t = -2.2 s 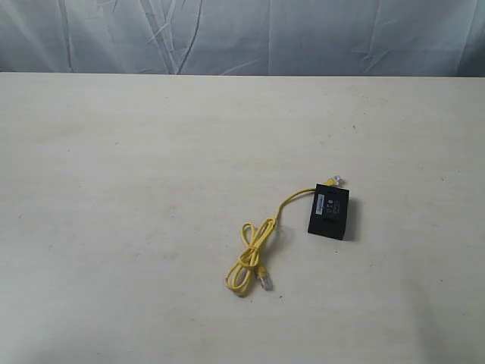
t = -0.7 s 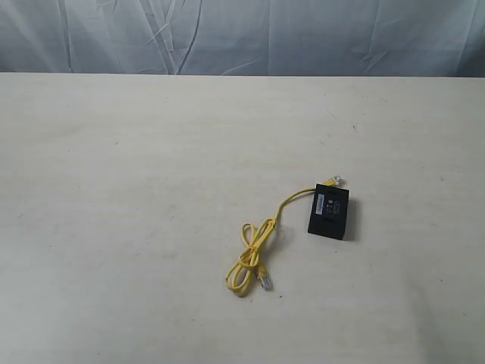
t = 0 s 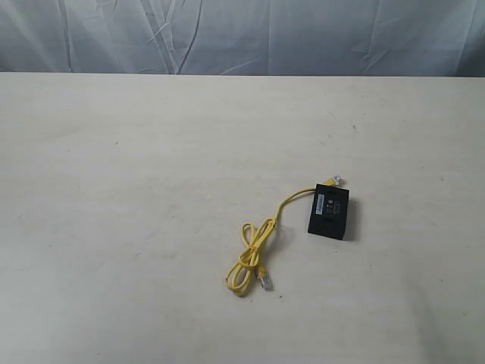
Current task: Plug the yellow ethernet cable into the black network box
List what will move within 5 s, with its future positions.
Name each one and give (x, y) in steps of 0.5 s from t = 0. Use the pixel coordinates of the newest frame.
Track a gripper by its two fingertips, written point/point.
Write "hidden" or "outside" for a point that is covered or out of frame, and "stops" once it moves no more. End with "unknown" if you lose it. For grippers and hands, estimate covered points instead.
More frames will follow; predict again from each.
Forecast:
yellow ethernet cable: (259, 244) (259, 244) (259, 244) (259, 244) (259, 244) (259, 244) (259, 244) (258, 244) (220, 253) (164, 266) (141, 269)
robot's left gripper: outside outside (114, 165)/(115, 165) (214, 166)/(214, 166) (298, 182)/(299, 183) (306, 193)/(306, 194) (302, 183)/(306, 188) (297, 191)/(305, 202) (269, 203)/(269, 205) (219, 206)/(219, 208) (211, 220)/(211, 222)

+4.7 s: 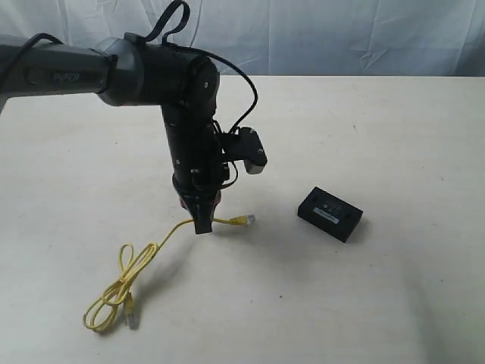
yellow ethernet cable: (142, 271) (141, 268) (140, 264) (139, 261) (143, 257) (146, 255) (147, 254) (148, 253) (153, 250) (158, 247) (159, 250)
black network box: (330, 215) (330, 215) (330, 215) (330, 215) (330, 215) (330, 215) (332, 212) (332, 210) (334, 210) (339, 213) (349, 216)
robot's left gripper: (205, 225)/(206, 227) (209, 212)/(210, 214) (190, 209)/(190, 211) (196, 210)/(197, 212) (200, 207)/(200, 209) (203, 204)/(203, 206) (206, 205)/(206, 207) (206, 205)/(206, 207) (210, 199)/(211, 201) (214, 198)/(215, 200) (213, 203)/(214, 205)
robot's right gripper: outside outside outside outside (394, 165)/(394, 165) (335, 239)/(335, 239) (347, 232)/(347, 232) (366, 199)/(366, 199) (305, 182)/(305, 182) (311, 194)/(311, 194) (325, 211)/(325, 211)

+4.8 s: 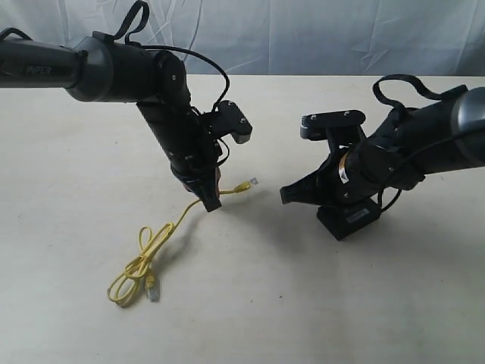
yellow ethernet cable: (159, 248) (158, 254) (156, 260) (154, 266) (168, 272) (180, 281) (188, 284) (191, 287) stops
black network box: (349, 216) (349, 216) (349, 217) (335, 221) (332, 222) (325, 224) stops
robot's left gripper: (215, 199)/(215, 201) (211, 209)/(211, 211) (211, 209)/(212, 211) (212, 214)/(212, 216) (236, 231)/(237, 233) (254, 234)/(254, 236) (251, 235)/(252, 237) (252, 236)/(252, 238) stops
robot's right gripper: (320, 199)/(320, 199) (332, 188)/(332, 188) (375, 216)/(375, 216) (345, 214)/(345, 214) (343, 215)/(343, 215) (336, 218)/(336, 218) (334, 218)/(334, 218) (334, 218)/(334, 218) (334, 218)/(334, 218) (361, 210)/(361, 210) (339, 222)/(339, 222)

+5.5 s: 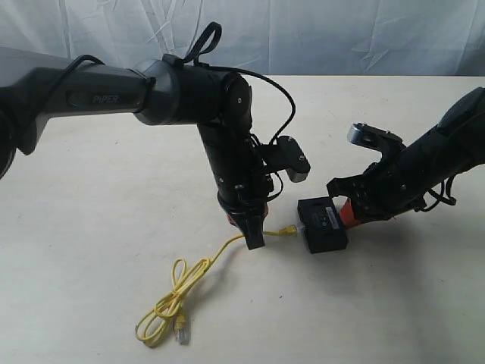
yellow ethernet cable: (194, 288) (197, 284) (193, 284) (189, 280) (190, 275) (193, 275) stops
robot's left gripper: (257, 238)/(257, 240) (258, 230)/(259, 232) (261, 233)/(261, 235) (253, 232)/(253, 234) (259, 225)/(260, 228) (261, 225)/(262, 227) (261, 220)/(263, 232) (229, 178)/(230, 181) (134, 86)/(135, 86) (45, 82)/(46, 83) outside
robot's right gripper: (336, 225)/(336, 225) (336, 224)/(336, 224) (331, 226)/(331, 226) (322, 223)/(322, 223) (330, 217)/(330, 217) (339, 196)/(339, 196) (340, 196)/(340, 196) (352, 164)/(352, 164) (438, 127)/(438, 127) outside outside

